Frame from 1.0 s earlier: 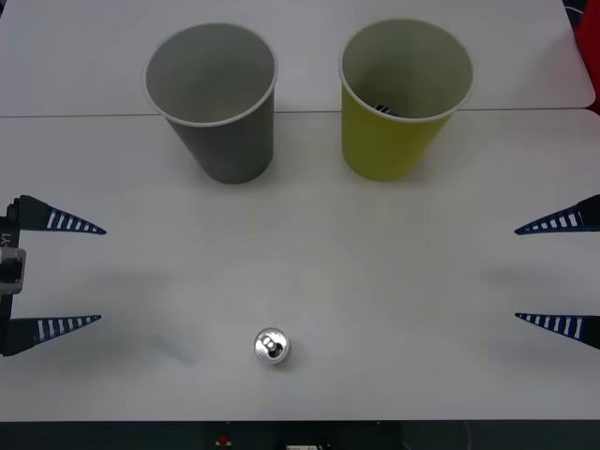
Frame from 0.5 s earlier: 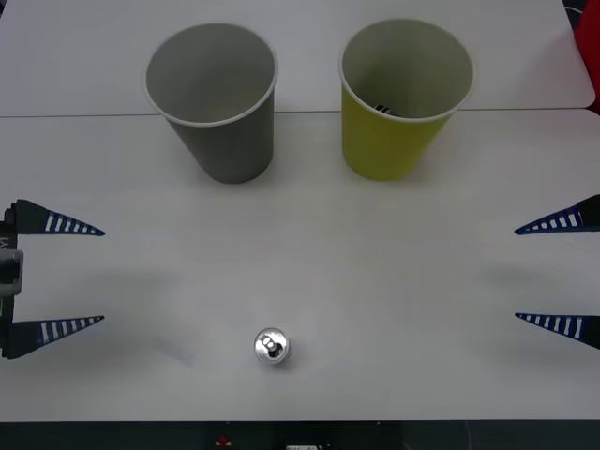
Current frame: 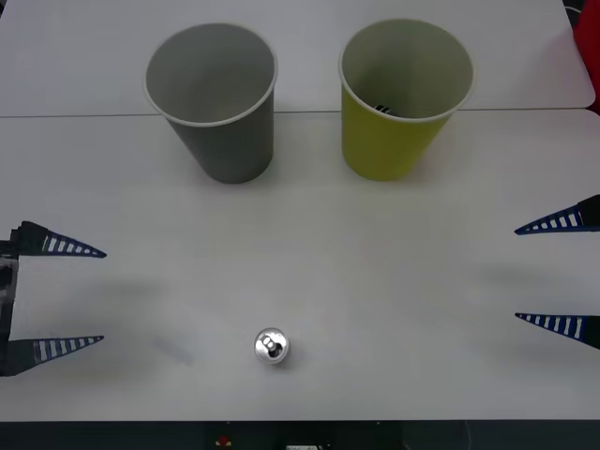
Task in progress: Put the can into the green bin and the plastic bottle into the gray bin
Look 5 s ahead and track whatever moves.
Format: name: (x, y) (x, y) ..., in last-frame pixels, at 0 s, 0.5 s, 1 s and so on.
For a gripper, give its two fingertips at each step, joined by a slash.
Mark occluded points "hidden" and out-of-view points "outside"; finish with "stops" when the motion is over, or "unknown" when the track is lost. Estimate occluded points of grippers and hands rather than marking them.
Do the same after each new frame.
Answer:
small drink can: (272, 346) (272, 346) (272, 346) (272, 346) (272, 346) (272, 346) (272, 346) (273, 343) (271, 336) (266, 321) (259, 292)
robot's left gripper: (98, 335)/(100, 259) (116, 355)/(125, 280) (134, 368)/(145, 295) (167, 383)/(178, 311) (211, 384)/(220, 315) (250, 377)/(256, 310) (280, 379)/(284, 313) (284, 363)/(286, 329) (285, 346)/(285, 342) (277, 332)/(277, 328) (271, 304)/(271, 300)

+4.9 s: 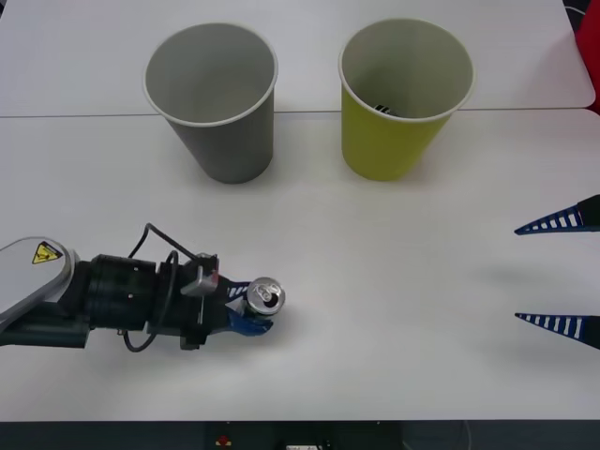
small drink can: (262, 302) (252, 263) (252, 213) (301, 151) (349, 89) (388, 43) (387, 60) (386, 78) (386, 88) stops
robot's left gripper: (273, 313)/(273, 308) (264, 268)/(263, 264) (264, 217)/(262, 213) (280, 158)/(278, 154) (327, 88)/(325, 84) (407, 30)/(404, 27) (422, 28)/(419, 25) (424, 43)/(404, 19) (423, 53)/outside (363, 90)/(337, 22) (265, 172)/(256, 97)

